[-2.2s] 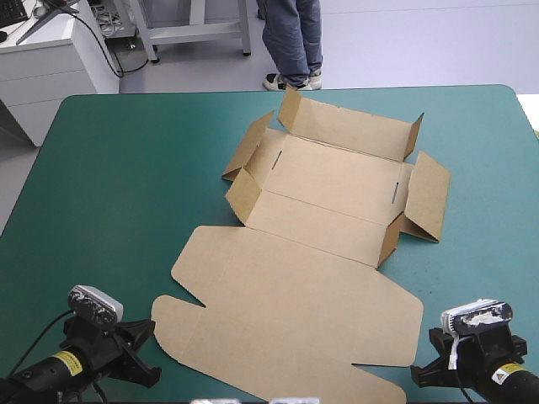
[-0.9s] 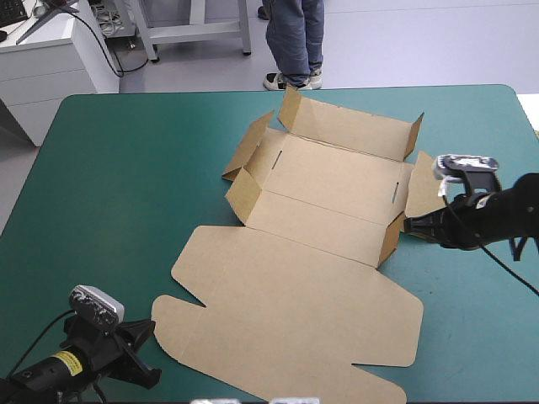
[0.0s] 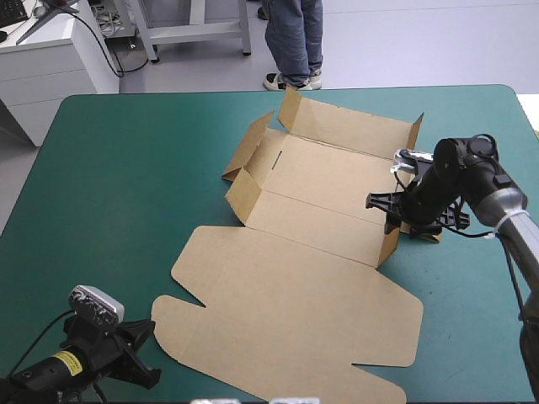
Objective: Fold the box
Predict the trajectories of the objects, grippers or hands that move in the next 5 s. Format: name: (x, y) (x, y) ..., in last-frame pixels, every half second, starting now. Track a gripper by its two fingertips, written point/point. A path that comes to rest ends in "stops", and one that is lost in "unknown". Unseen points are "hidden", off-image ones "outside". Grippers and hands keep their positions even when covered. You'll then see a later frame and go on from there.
brown cardboard box: (307, 254) (307, 254) (312, 253) (338, 247) (338, 246) (311, 262) (284, 278) stops
left gripper: (152, 322)/(155, 326) (152, 322)/(155, 326) (152, 322)/(155, 326) (152, 322)/(156, 326) (152, 322)/(156, 326) (152, 322)/(156, 326) (152, 322)/(156, 326) (152, 322)/(156, 326) (152, 322)/(156, 326) (153, 316)/(156, 320) (155, 285)/(157, 289)
right gripper: (387, 231)/(417, 235) (386, 239)/(403, 241) (392, 235)/(398, 236) (404, 206)/(409, 206) (383, 186)/(387, 184) (332, 189)/(334, 186) (282, 193)/(282, 188) (288, 192)/(290, 176) (369, 173)/(379, 154) (461, 193)/(471, 180) (456, 230)/(465, 222)

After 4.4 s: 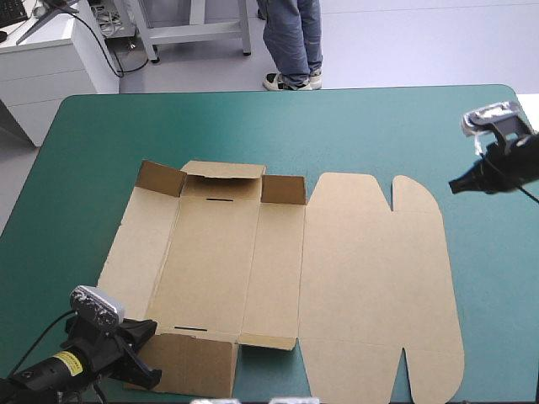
left gripper: (152, 322)/(156, 326) (155, 290)/(157, 295) (157, 259)/(158, 264) (139, 232)/(139, 238) (59, 223)/(58, 230) (67, 241)/(64, 246) (105, 250)/(95, 256) (124, 263)/(108, 269) (143, 274)/(127, 279) (146, 275)/(140, 279) (149, 238)/(148, 241)
right gripper: (462, 186)/(472, 173) (457, 224)/(466, 214) (451, 262)/(461, 256) (448, 292)/(457, 290) stops

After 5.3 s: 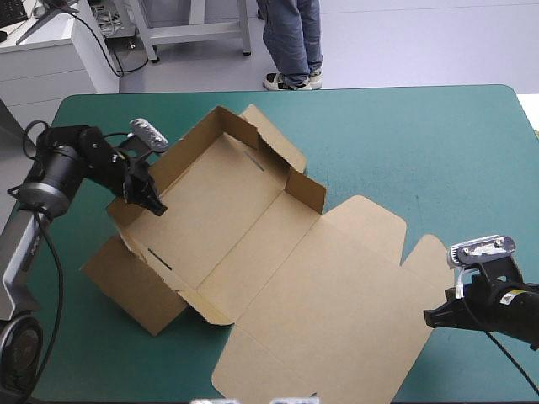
brown cardboard box: (271, 266) (301, 268) (331, 270) (344, 272) (344, 272) (344, 272) (344, 273) (344, 274) (342, 275) stops
left gripper: (154, 189)/(157, 191) (219, 177)/(220, 181) (284, 165)/(284, 170) (310, 162)/(310, 168) (311, 163)/(311, 169) (310, 165)/(310, 171) (309, 168)/(309, 174) (308, 172)/(308, 178) stops
right gripper: (446, 292)/(456, 290) (446, 292)/(456, 290) (446, 292)/(456, 290) (446, 292)/(456, 290) (436, 292)/(448, 288) (421, 279)/(435, 276) (426, 227)/(439, 218) (444, 156)/(453, 137) (445, 152)/(453, 135) (442, 167)/(447, 156) (438, 182)/(442, 177)

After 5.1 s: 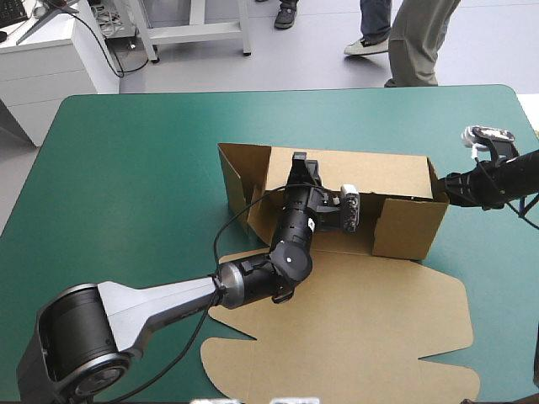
left gripper: (305, 173)/(305, 178) (303, 171)/(303, 177) (302, 171)/(302, 177) (302, 171)/(302, 177) (302, 171)/(302, 177) (302, 171)/(302, 177) (302, 171)/(302, 177) (302, 171)/(302, 177) (302, 171)/(302, 177) (305, 167)/(304, 181) (307, 161)/(305, 186)
right gripper: (437, 185)/(441, 182) (426, 211)/(430, 207) (418, 228)/(422, 223) (414, 231)/(418, 227) (408, 230)/(416, 226) (402, 226)/(416, 223) (395, 222)/(415, 220) (402, 215)/(420, 213) (409, 208)/(424, 206) (412, 205)/(423, 203) (412, 203)/(420, 202)

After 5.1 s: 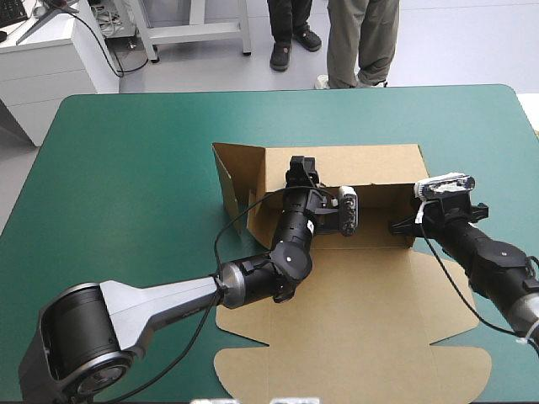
brown cardboard box: (342, 274) (341, 264) (342, 272) (335, 273) (328, 274) (324, 271) (322, 272) (322, 272) (322, 272) (327, 262) (331, 229)
left gripper: (308, 160)/(306, 188) (320, 177)/(321, 199) (197, 139)/(216, 139) (114, 151)/(117, 154) (126, 173)/(126, 177) (131, 173)/(131, 177) (132, 173)/(132, 178) (132, 175)/(132, 179) (132, 175)/(132, 179) (133, 175)/(133, 179) (143, 174)/(141, 179)
right gripper: (413, 203)/(419, 201) (401, 179)/(407, 177) (400, 179)/(407, 177) (391, 179)/(398, 177) (374, 179)/(382, 177) (368, 165)/(384, 163) (369, 154)/(396, 152) (369, 160)/(398, 158) (367, 178)/(387, 176) (379, 173)/(387, 172) (400, 143)/(409, 142)

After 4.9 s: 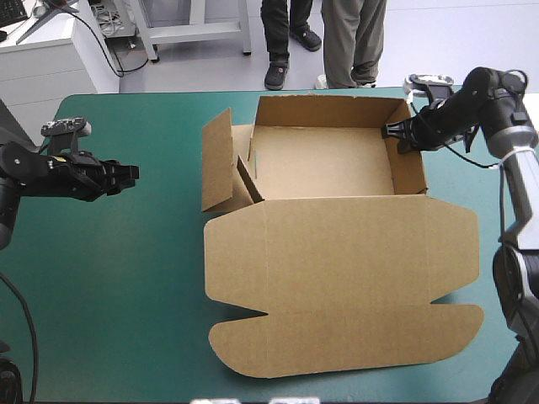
brown cardboard box: (334, 235) (320, 216) (305, 217) (293, 233) (282, 247) (272, 252) (266, 256) (255, 263) (243, 270) stops
left gripper: (137, 173)/(136, 180) (160, 168)/(159, 173) (176, 159)/(175, 164) (186, 160)/(185, 165) (194, 160)/(194, 165) (195, 159)/(195, 164) (198, 164)/(192, 170) (184, 182)/(174, 187) (163, 205)/(151, 209) (165, 203)/(156, 205) (170, 183)/(163, 183)
right gripper: (399, 150)/(408, 149) (398, 130)/(407, 129) (383, 130)/(393, 129) (363, 142)/(372, 142) (343, 153)/(352, 152) (329, 155)/(338, 154) (324, 160)/(333, 158) (308, 165)/(317, 163) (289, 169)/(296, 167) (301, 176)/(308, 174) (312, 175)/(319, 174)

